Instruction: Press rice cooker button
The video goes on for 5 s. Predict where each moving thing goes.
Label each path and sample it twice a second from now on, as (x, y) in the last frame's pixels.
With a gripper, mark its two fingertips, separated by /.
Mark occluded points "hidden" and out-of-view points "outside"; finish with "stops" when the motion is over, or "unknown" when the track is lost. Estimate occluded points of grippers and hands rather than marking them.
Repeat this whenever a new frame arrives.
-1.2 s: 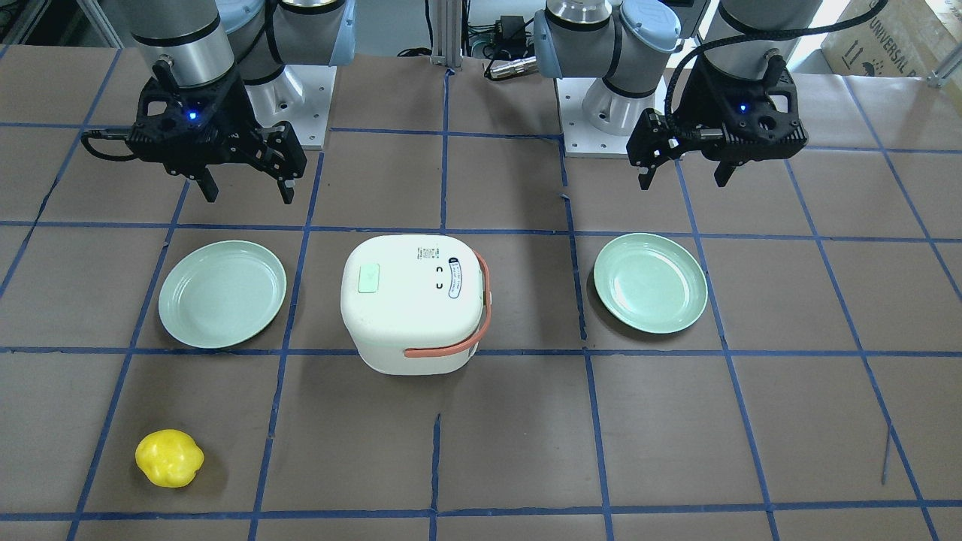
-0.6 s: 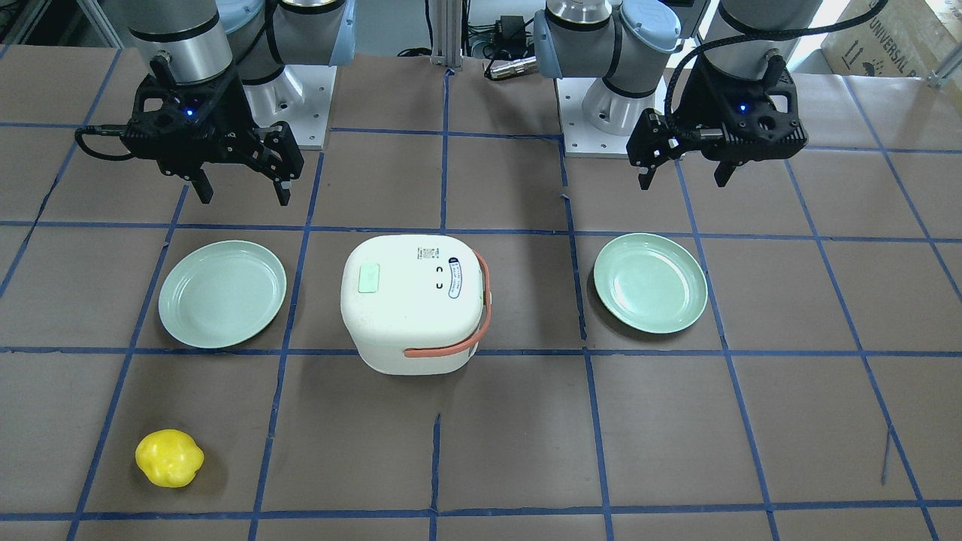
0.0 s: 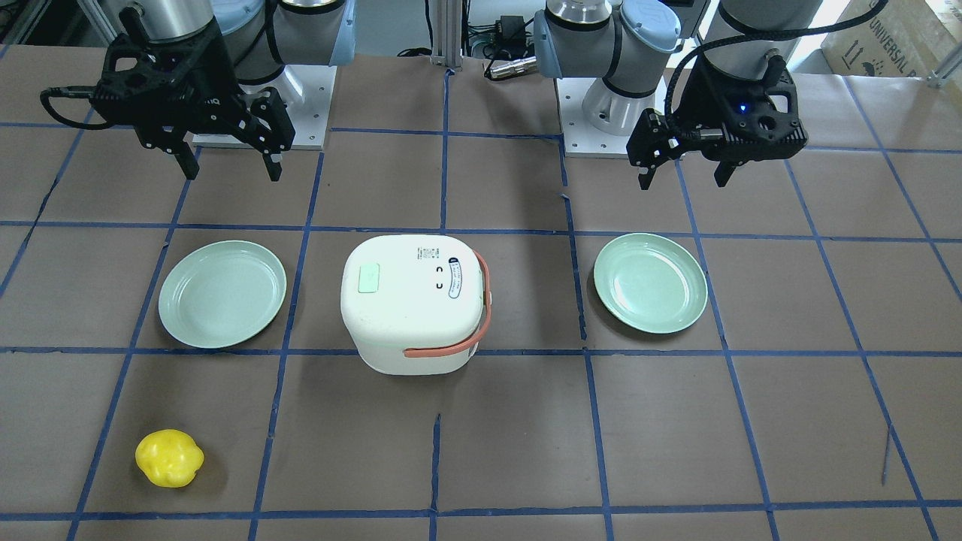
robot's right gripper: (274, 178)/(199, 177) (267, 166)/(187, 165) (266, 179)/(185, 178) (267, 183)/(215, 184) (276, 186)/(276, 186) (313, 208)/(313, 208) (334, 238)/(334, 238) (356, 255)/(355, 255) (366, 263)/(366, 263) stops

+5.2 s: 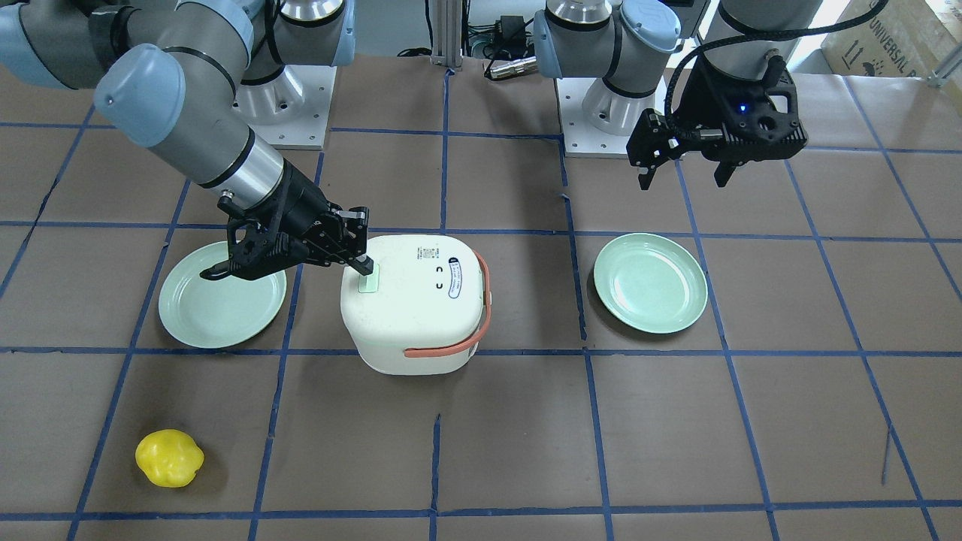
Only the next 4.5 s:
robot's right gripper: (369, 268)/(369, 268) (369, 275)/(369, 275) (370, 278)/(370, 278) (370, 279)/(370, 279) (356, 245)/(324, 254) (292, 199)/(221, 202) (250, 186)/(169, 187) (238, 200)/(154, 200) (246, 207)/(163, 208) (254, 210)/(176, 211)

